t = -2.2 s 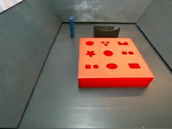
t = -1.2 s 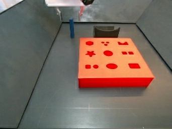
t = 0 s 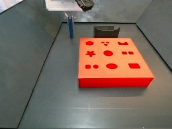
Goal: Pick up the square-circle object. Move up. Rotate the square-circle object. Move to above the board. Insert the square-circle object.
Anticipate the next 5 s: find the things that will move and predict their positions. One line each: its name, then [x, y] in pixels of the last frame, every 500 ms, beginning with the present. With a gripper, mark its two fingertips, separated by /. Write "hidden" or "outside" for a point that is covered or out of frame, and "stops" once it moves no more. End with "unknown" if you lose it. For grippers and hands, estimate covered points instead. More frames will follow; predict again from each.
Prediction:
blue square-circle two-pronged peg: [71, 28] [71, 22] [72, 17] [73, 11] [75, 4] [75, 3] [74, 3] [74, 3] [74, 3] [73, 3] [72, 5]
gripper: [75, 25]/[68, 25] [75, 23]/[68, 24] [75, 15]/[67, 15] [79, 4]/[71, 4] outside outside outside outside outside outside outside

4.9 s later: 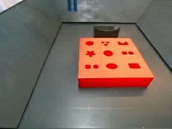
blue square-circle two-pronged peg: [72, 3] [73, 12] [73, 18] [74, 25] [74, 28] stops
gripper: outside [74, 10]/[75, 7] [75, 21]/[75, 18] [75, 29]/[76, 25] [75, 31]/[76, 23] [75, 20]/[76, 14] [76, 16]/[74, 10] [79, 16]/[71, 11] [82, 15]/[68, 11] [83, 14]/[67, 12] [83, 13]/[66, 13]

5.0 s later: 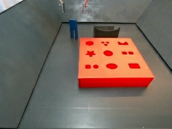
blue square-circle two-pronged peg: [74, 28] [74, 28] [74, 29] [73, 20] [72, 11] [72, 4] [72, 1] hidden hidden [88, 0] [88, 6]
gripper: [83, 13]/[66, 13] [83, 21]/[66, 20] [80, 29]/[70, 29] [78, 23]/[71, 23] [77, 10]/[69, 9] outside outside outside outside outside outside

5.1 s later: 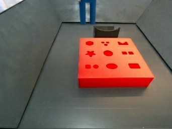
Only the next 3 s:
blue square-circle two-pronged peg: [88, 8] [96, 20] [98, 32] [95, 45] [92, 50] [90, 52] [92, 52]
gripper: outside/[82, 1] [104, 18]/[91, 22] [108, 35]/[96, 39] [102, 46]/[90, 50] [98, 52]/[87, 55] [97, 53]/[86, 56] [99, 53]/[88, 56]

